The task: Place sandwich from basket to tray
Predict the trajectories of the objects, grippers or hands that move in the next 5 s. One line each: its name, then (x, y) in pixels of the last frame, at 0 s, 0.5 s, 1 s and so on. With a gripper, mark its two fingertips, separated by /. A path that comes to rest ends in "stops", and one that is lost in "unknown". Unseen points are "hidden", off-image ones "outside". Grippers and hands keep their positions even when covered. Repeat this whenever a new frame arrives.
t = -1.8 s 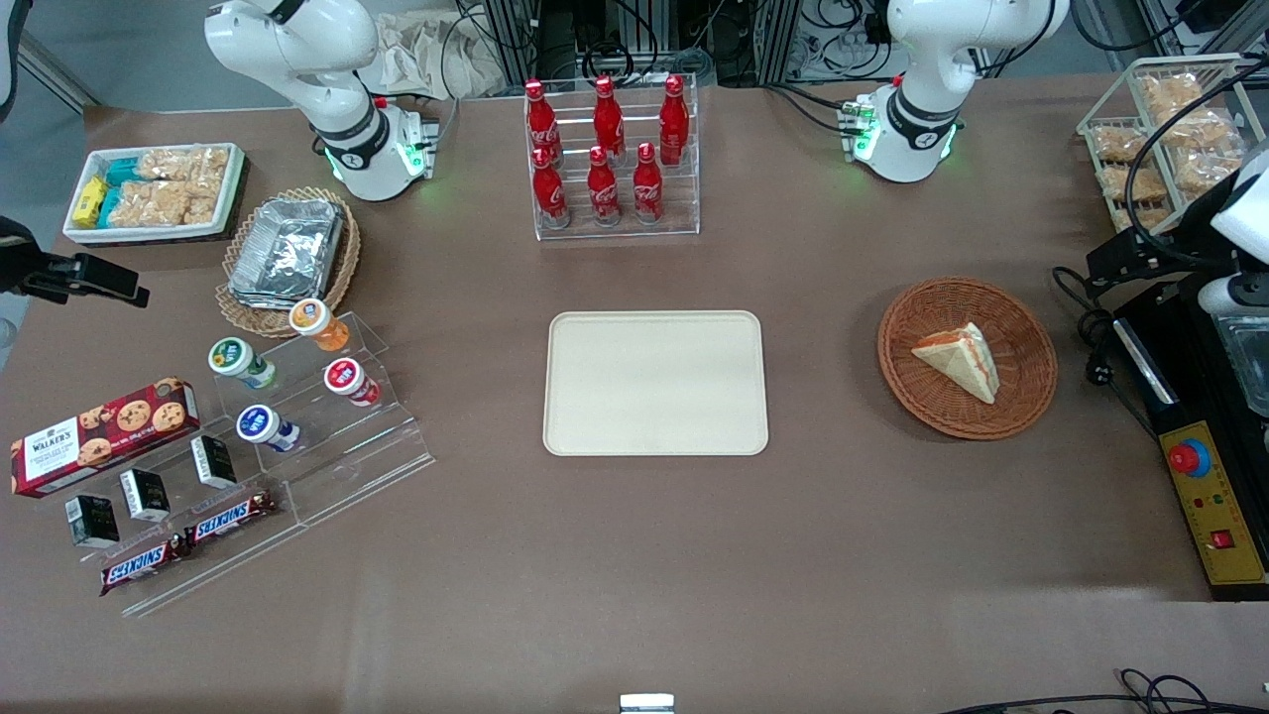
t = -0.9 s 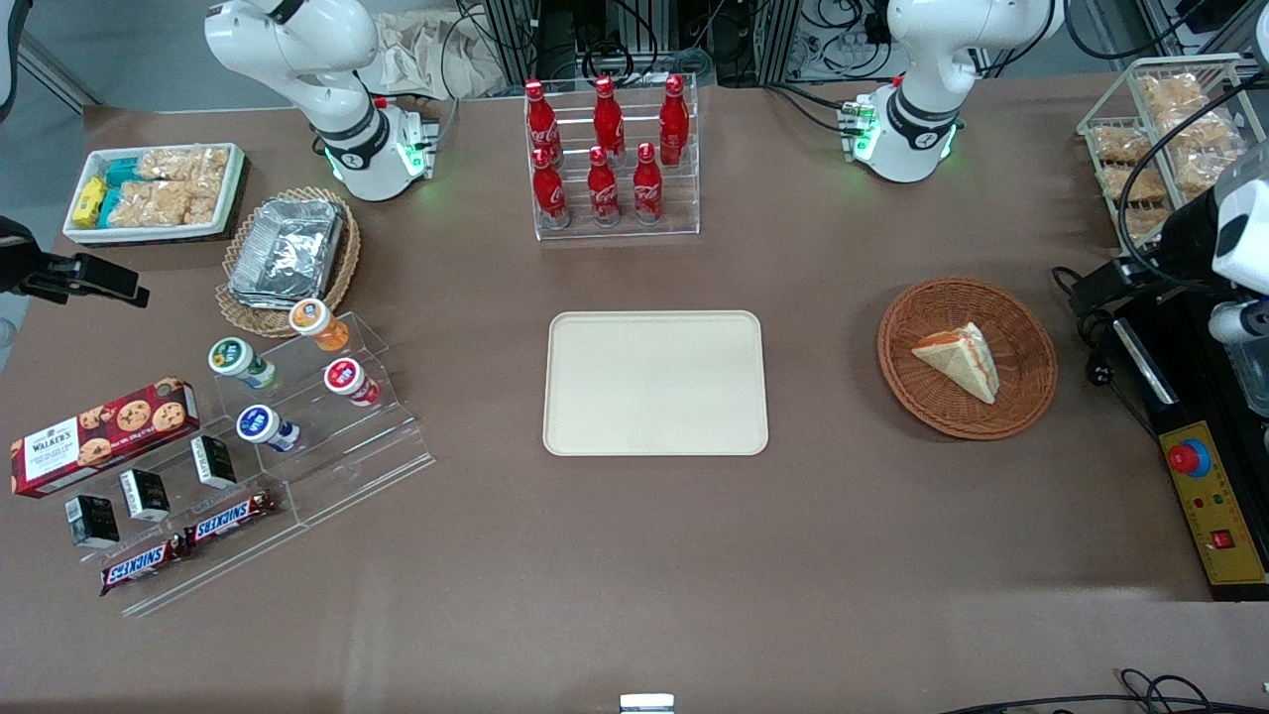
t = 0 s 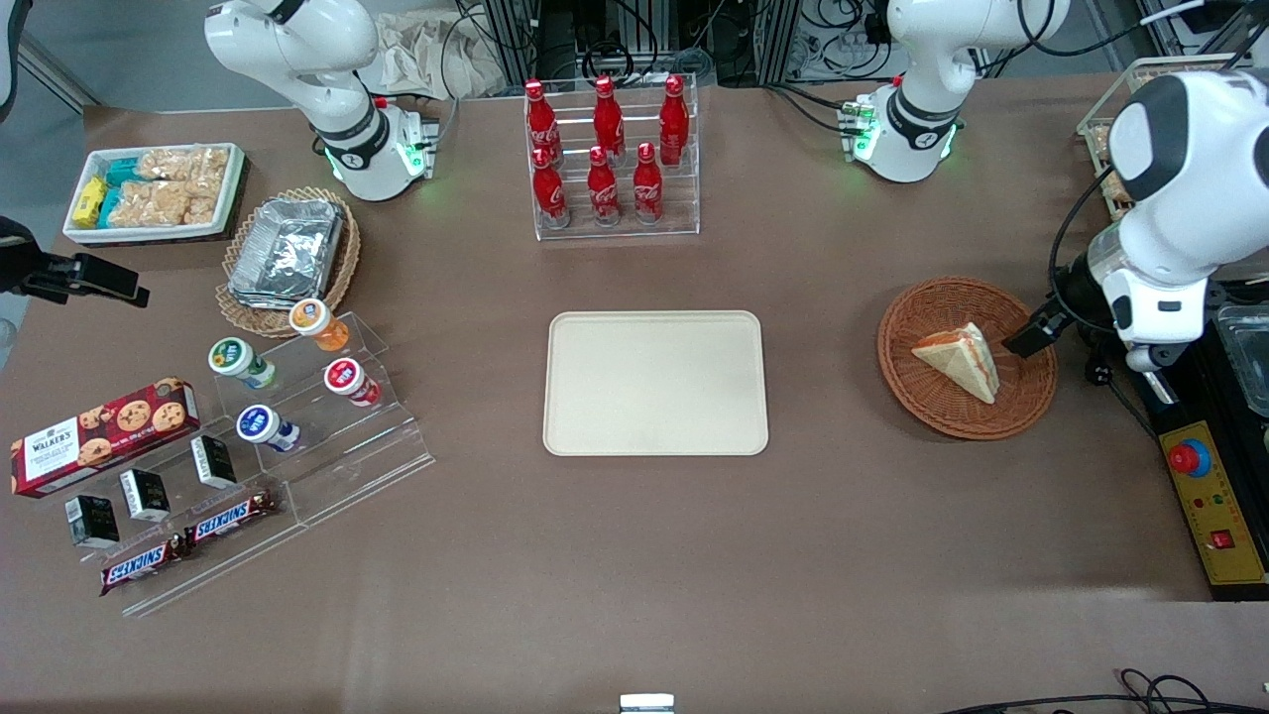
wrapped triangular sandwich: (962, 359) (962, 359) (962, 359) (962, 359) (962, 359) (963, 358) (965, 356) (975, 341) (1043, 297) (1048, 265) (940, 274)
gripper: (1013, 348)/(1052, 304) (988, 361)/(1021, 319) (965, 365)/(995, 325) (966, 357)/(993, 318) (957, 362)/(982, 323) (958, 357)/(972, 337) (959, 354)/(967, 342) (968, 340)/(976, 330) (1035, 295)/(1047, 284) (1051, 254)/(1068, 245) (936, 239)/(955, 233)

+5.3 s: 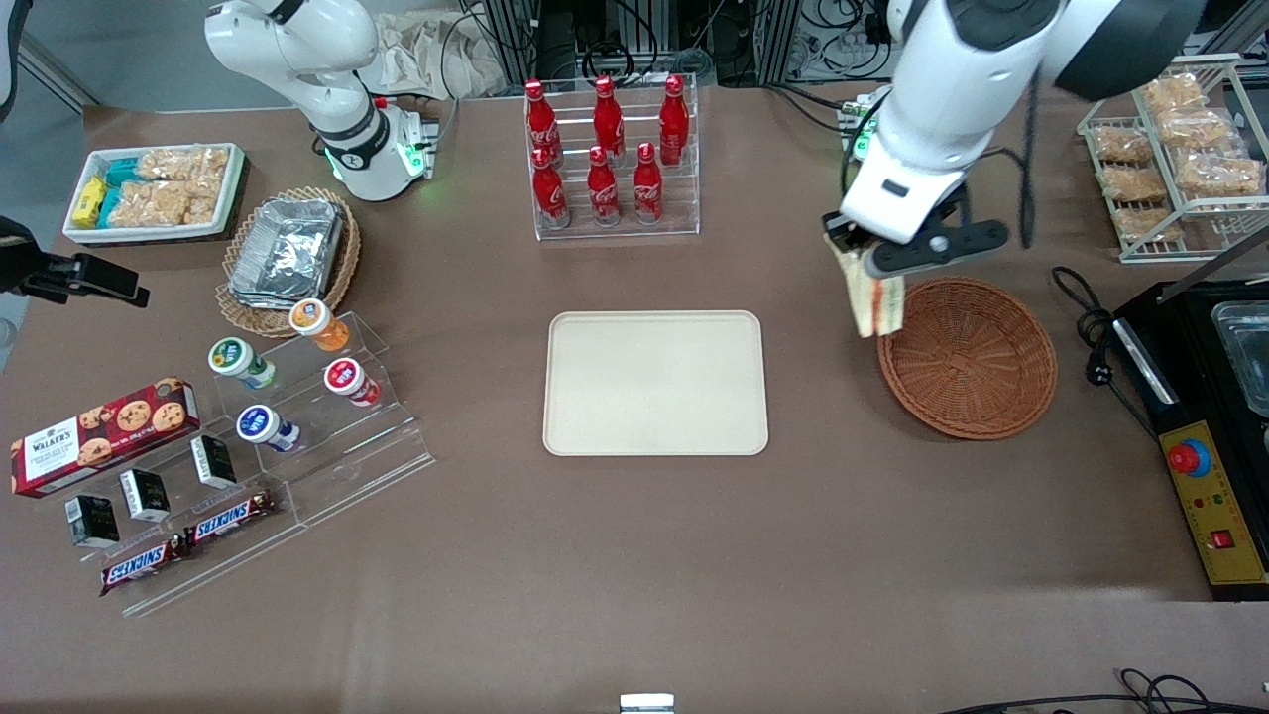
wrapped triangular sandwich: (869, 284) (781, 334) (744, 359) (737, 368) stops
gripper: (861, 254)/(881, 250) (761, 308)/(778, 306) (732, 328)/(747, 328) (726, 355)/(740, 355) (722, 362)/(742, 362) (707, 363)/(758, 363) (712, 367)/(765, 364) (721, 353)/(784, 338) (834, 327)/(901, 295) (1011, 267)/(1090, 244) (1093, 238)/(1184, 240)

